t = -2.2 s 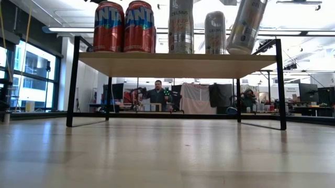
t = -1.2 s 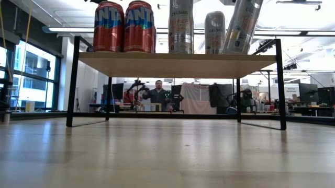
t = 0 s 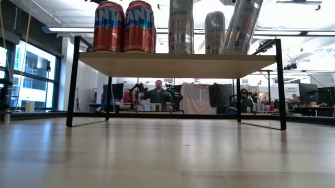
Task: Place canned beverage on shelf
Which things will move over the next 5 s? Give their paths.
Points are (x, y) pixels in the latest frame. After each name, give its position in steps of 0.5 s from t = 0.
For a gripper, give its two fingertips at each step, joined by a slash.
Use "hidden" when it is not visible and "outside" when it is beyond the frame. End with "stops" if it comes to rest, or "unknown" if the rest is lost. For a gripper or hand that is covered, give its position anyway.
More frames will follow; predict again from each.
silver Celsius can: (243, 23) (247, 23) (248, 22) (244, 22) (244, 22) (244, 22) (244, 22) (244, 22) (244, 22) (240, 22) (229, 23)
robot's right gripper: (247, 0)/(241, 16) outside/(242, 13) outside/(241, 13) outside/(232, 14) outside/(231, 12) outside outside/(267, 3) (285, 32)/(277, 42) (261, 29)/(257, 37) (252, 30)/(249, 37) (239, 25)/(238, 33)

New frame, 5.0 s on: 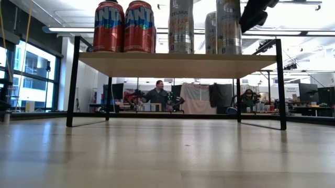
robot's right gripper: (239, 25)/(238, 33) (240, 23)/(236, 30) (238, 21)/(234, 28) (246, 12)/(242, 21) (258, 13)/(255, 23) outside stops

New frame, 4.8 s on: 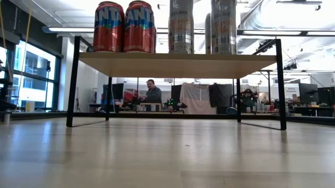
robot's left gripper: outside outside outside outside outside outside (147, 4)/outside (140, 13)/outside (141, 22)/(140, 13) (140, 16)/(139, 5) (139, 14)/(136, 2)

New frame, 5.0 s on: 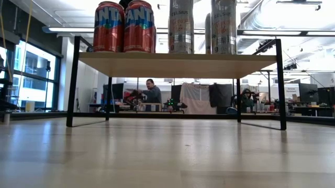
robot's left gripper: (139, 14)/(136, 2) (142, 19)/(140, 8) (144, 20)/(141, 8) (148, 26)/(146, 17) (149, 17)/(147, 7) (151, 16)/(151, 2) (148, 22)/(152, 5) (151, 27)/(158, 11) (153, 30)/(160, 14) (148, 29)/(156, 12) (143, 17)/(148, 1)

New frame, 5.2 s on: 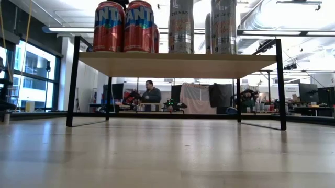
robot's left gripper: (130, 9)/outside (124, 6)/outside (125, 15)/(120, 4) (127, 18)/(124, 8) (127, 15)/(122, 5) (125, 6)/outside (126, 2)/outside (119, 6)/outside (116, 6)/outside outside outside

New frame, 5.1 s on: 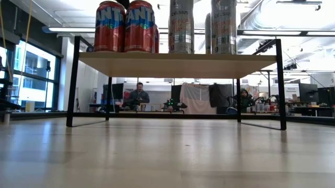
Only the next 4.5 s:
red Fanta can: (140, 27) (140, 27) (141, 27) (143, 27) (145, 28) stops
robot's left gripper: outside (134, 5)/outside (136, 9)/outside (140, 9)/outside (141, 10)/outside (140, 8)/outside outside (138, 16)/(138, 5) (142, 25)/(141, 14) (146, 30)/(146, 19)

